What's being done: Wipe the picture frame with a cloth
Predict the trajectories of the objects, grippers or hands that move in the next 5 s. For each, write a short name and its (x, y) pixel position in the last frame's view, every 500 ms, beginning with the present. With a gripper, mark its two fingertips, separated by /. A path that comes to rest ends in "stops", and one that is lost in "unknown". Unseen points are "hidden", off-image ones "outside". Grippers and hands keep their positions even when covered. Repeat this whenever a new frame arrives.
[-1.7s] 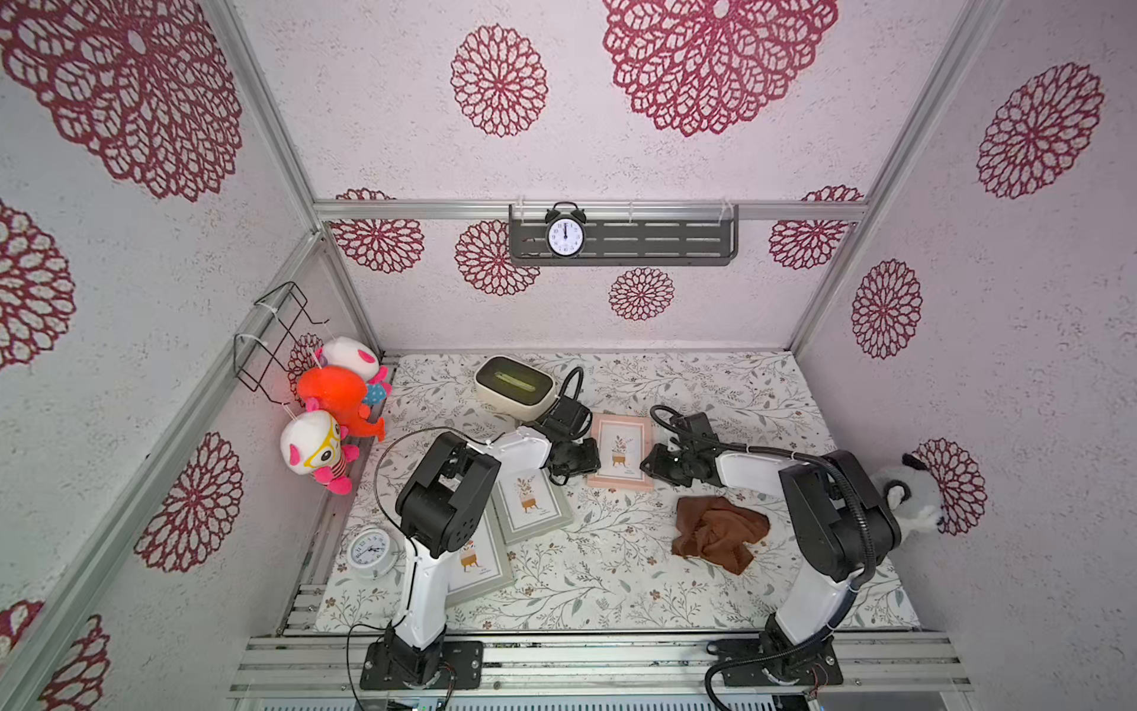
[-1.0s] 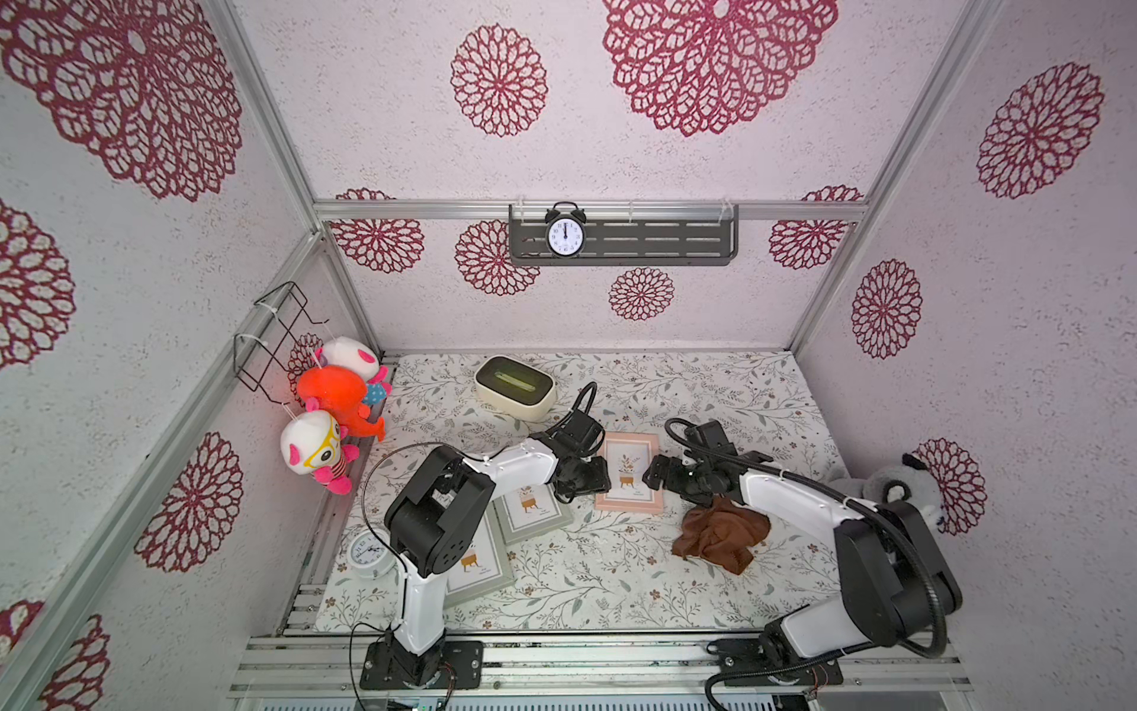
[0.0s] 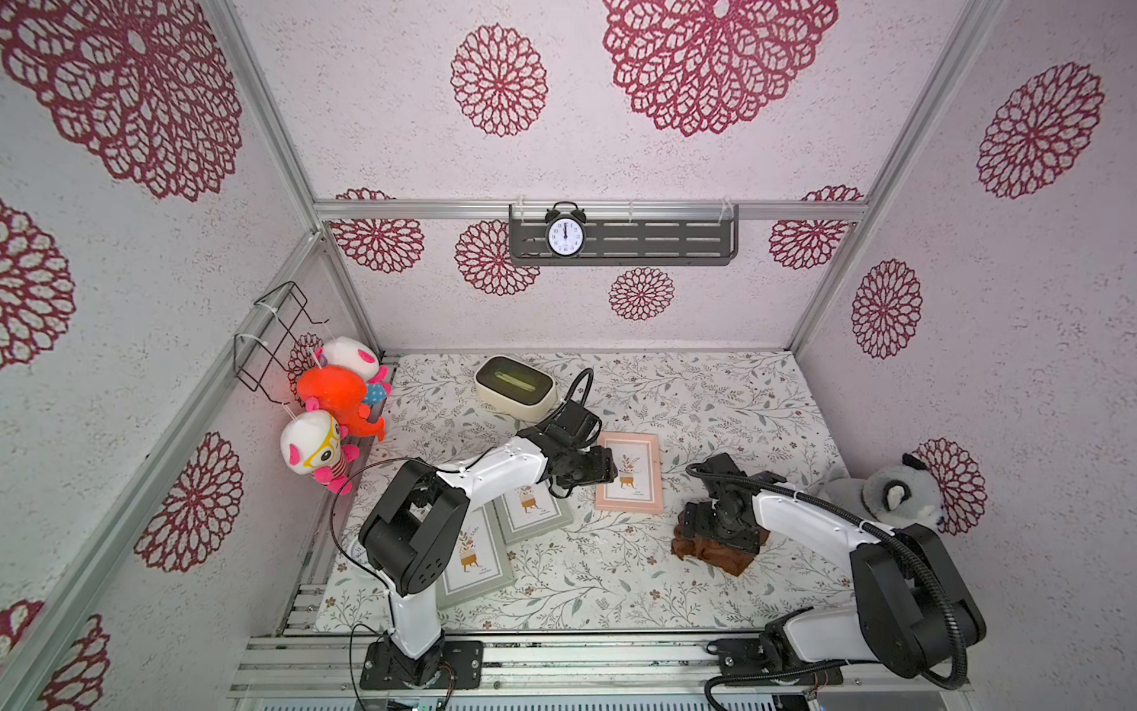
brown cloth: (718, 535) (709, 515) (698, 498) (686, 484) (675, 470) (667, 462) (662, 459) (657, 456) (650, 447) (642, 444) (636, 447)
robot's left gripper: (590, 478)/(617, 473) (588, 477)/(615, 473) (582, 451)/(605, 449) (583, 466)/(604, 464) (593, 465)/(604, 464) (596, 468)/(607, 467) (595, 471)/(606, 470) (593, 465)/(603, 464) stops
robot's right gripper: (688, 534)/(734, 546) (710, 535)/(713, 536) (690, 463)/(694, 464) (671, 462)/(675, 462) (664, 464)/(668, 464) (664, 471)/(668, 471) (663, 469)/(667, 469) (653, 457)/(656, 457) (647, 450)/(650, 450) (609, 448)/(612, 448) (633, 450)/(636, 450)

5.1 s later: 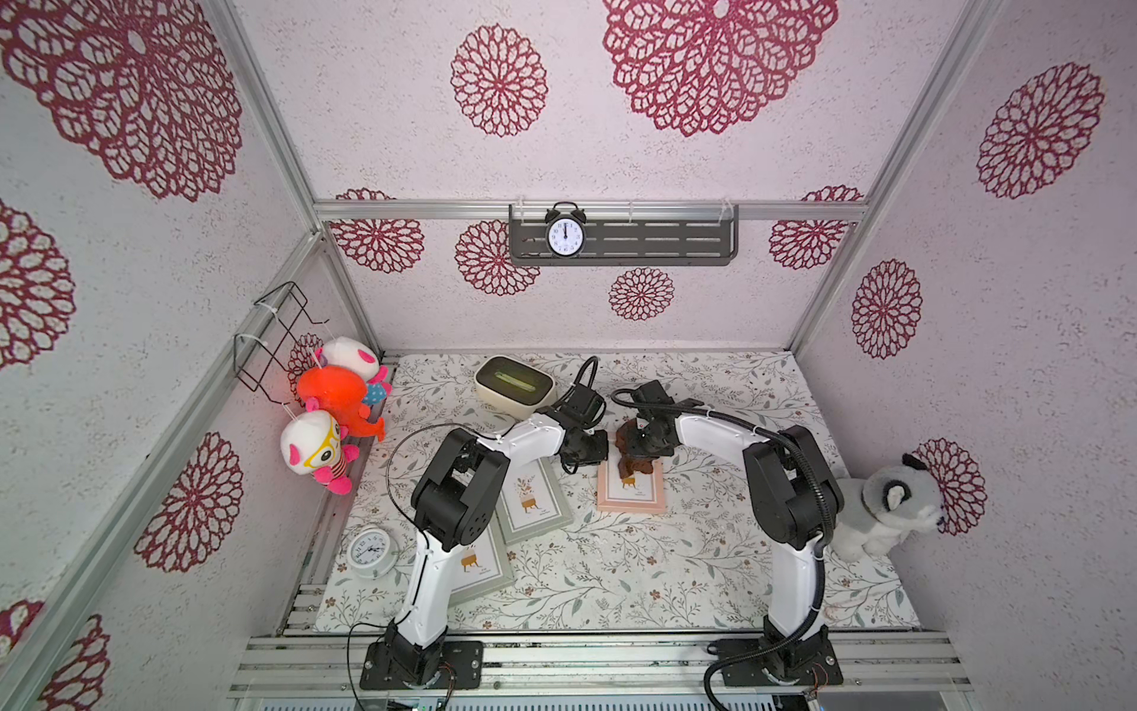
brown cloth: (634, 448) (622, 450) (648, 448) (637, 447) (652, 452) (668, 468) (669, 492) (673, 497) (670, 486) (661, 464) (662, 463)
robot's right gripper: (634, 450)/(638, 450) (616, 446)/(619, 446) (649, 449)/(653, 449) (628, 447)/(631, 448) (657, 449)/(661, 449) (665, 472)/(669, 472) (667, 490)/(671, 490) (672, 477)/(676, 477) (673, 487)/(677, 486) (658, 461)/(662, 461) (658, 479)/(661, 478)

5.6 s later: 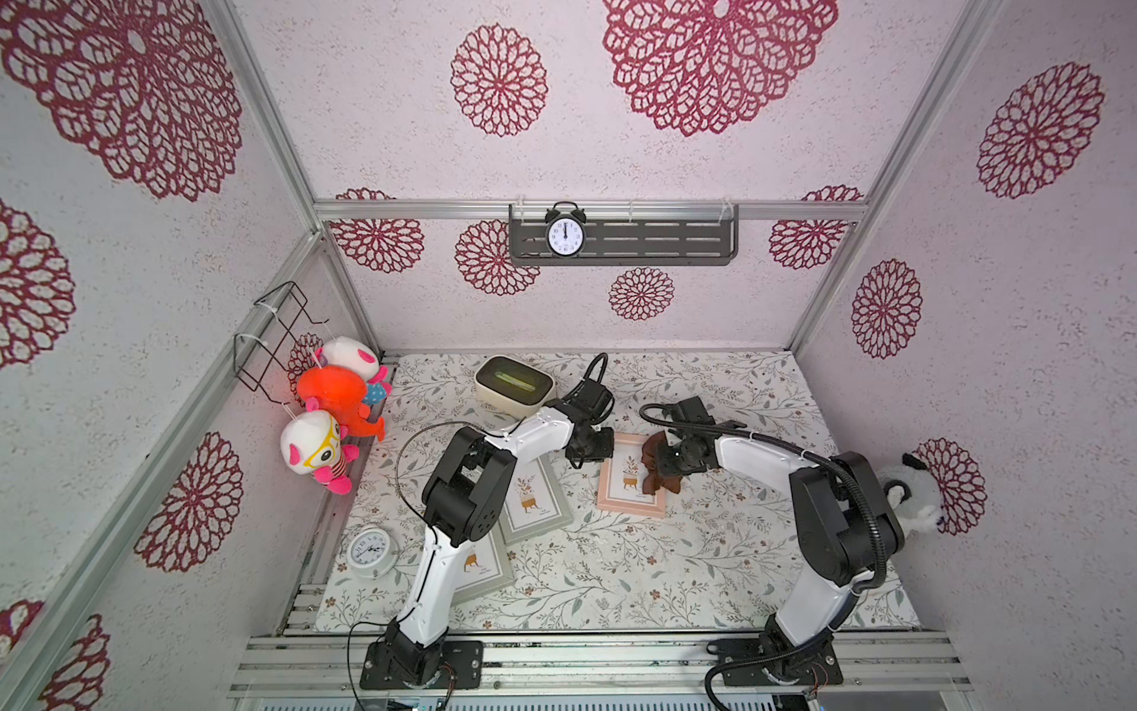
brown cloth: (663, 462) (663, 486) (648, 473) (644, 482) (634, 475) (636, 480) (632, 473) (640, 470) (638, 471) (634, 476) (627, 469)
robot's right gripper: (660, 466)/(664, 466) (660, 497)/(664, 497) (641, 470)/(644, 469) (638, 489)/(641, 488) (630, 470)/(634, 470) (631, 483)/(635, 482) (627, 470)/(630, 469) (646, 475)/(650, 474) (637, 474)/(641, 473) (631, 482)/(634, 481) (628, 476)/(632, 476)

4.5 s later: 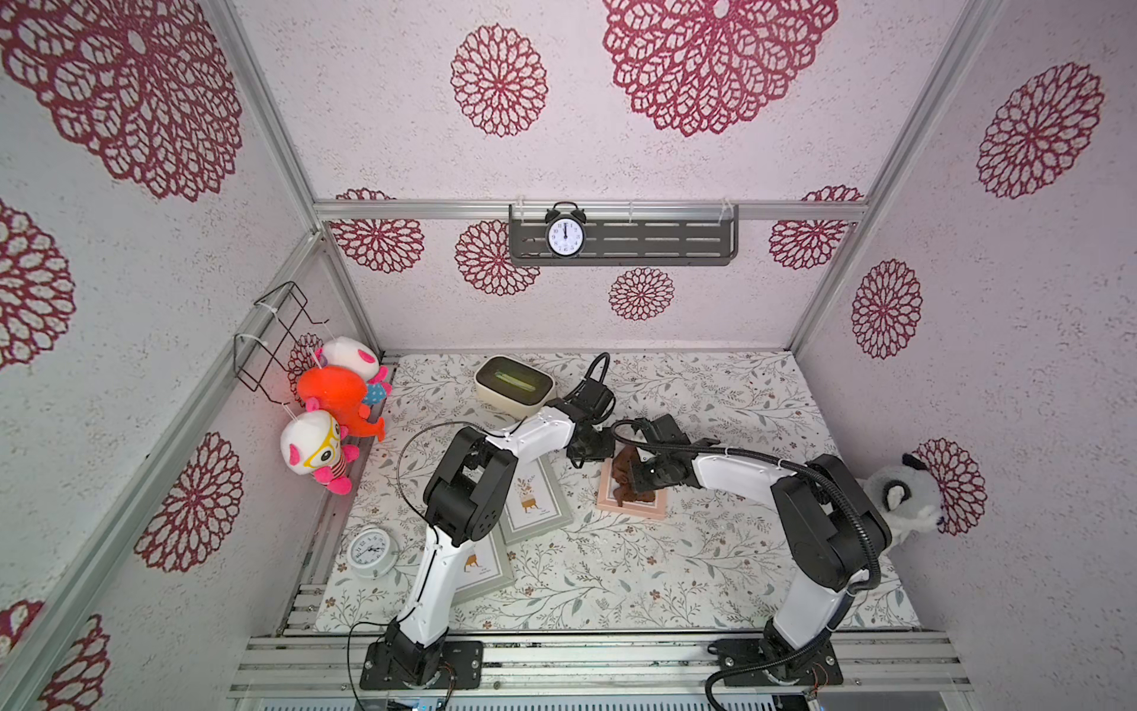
brown cloth: (634, 476) (627, 469) (627, 467) (624, 476) (624, 466) (633, 480) (634, 467) (662, 476) (679, 489) (670, 469) (647, 473)
robot's right gripper: (631, 482)/(634, 481) (628, 476)/(632, 476) (625, 474)/(629, 474) (622, 484)/(626, 483) (624, 470)/(628, 469) (632, 486)/(636, 486) (634, 469)/(638, 469) (661, 475)/(665, 475) (673, 497)/(677, 497) (667, 472)/(671, 472) (641, 477)/(645, 477)

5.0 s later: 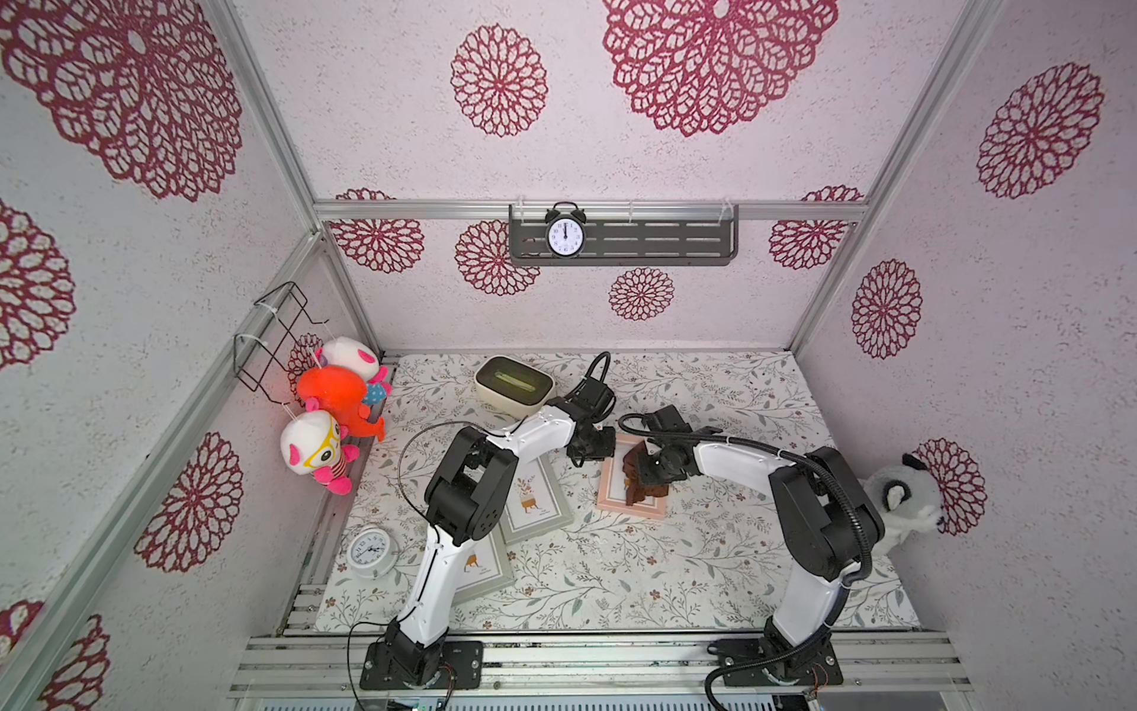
brown cloth: (647, 473) (636, 471) (659, 496) (651, 509) (634, 510) (656, 499) (652, 501) (657, 521) (654, 519) (634, 515) (658, 522)
robot's left gripper: (603, 458)/(604, 458) (603, 458)/(604, 458) (603, 458)/(604, 458) (602, 455)/(604, 455) (599, 448)/(600, 448) (595, 471)/(601, 471) (583, 502)/(598, 500) (590, 501)/(607, 499) (605, 494)/(616, 493) stops
robot's right gripper: (641, 477)/(645, 477) (631, 475)/(634, 475) (656, 498)/(660, 497) (652, 514)/(656, 513) (630, 514)/(634, 514) (653, 501)/(657, 501) (648, 503)/(652, 503) (655, 522)/(659, 522) (650, 522)/(654, 522) (624, 515)/(628, 515) (660, 526)/(664, 526)

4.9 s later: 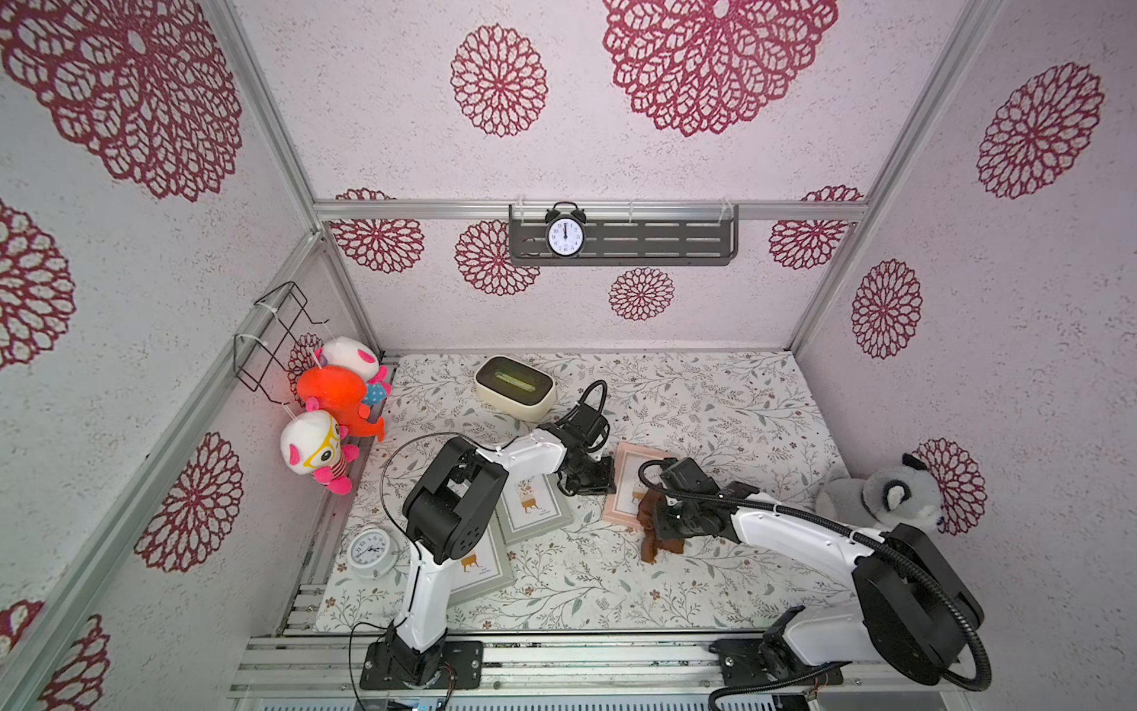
brown cloth: (661, 523) (640, 516) (655, 518) (655, 508) (637, 491) (627, 478) (627, 474) (626, 474) (624, 473) (624, 474) (651, 476)
robot's right gripper: (657, 525)/(661, 525) (629, 517)/(633, 517) (660, 525)/(664, 525) (650, 501)/(654, 501) (635, 495)/(638, 494) (624, 481)/(627, 481) (626, 476)/(630, 476) (622, 474)/(625, 473) (621, 477)/(624, 477) (616, 470)/(620, 470) (651, 477)/(655, 477)

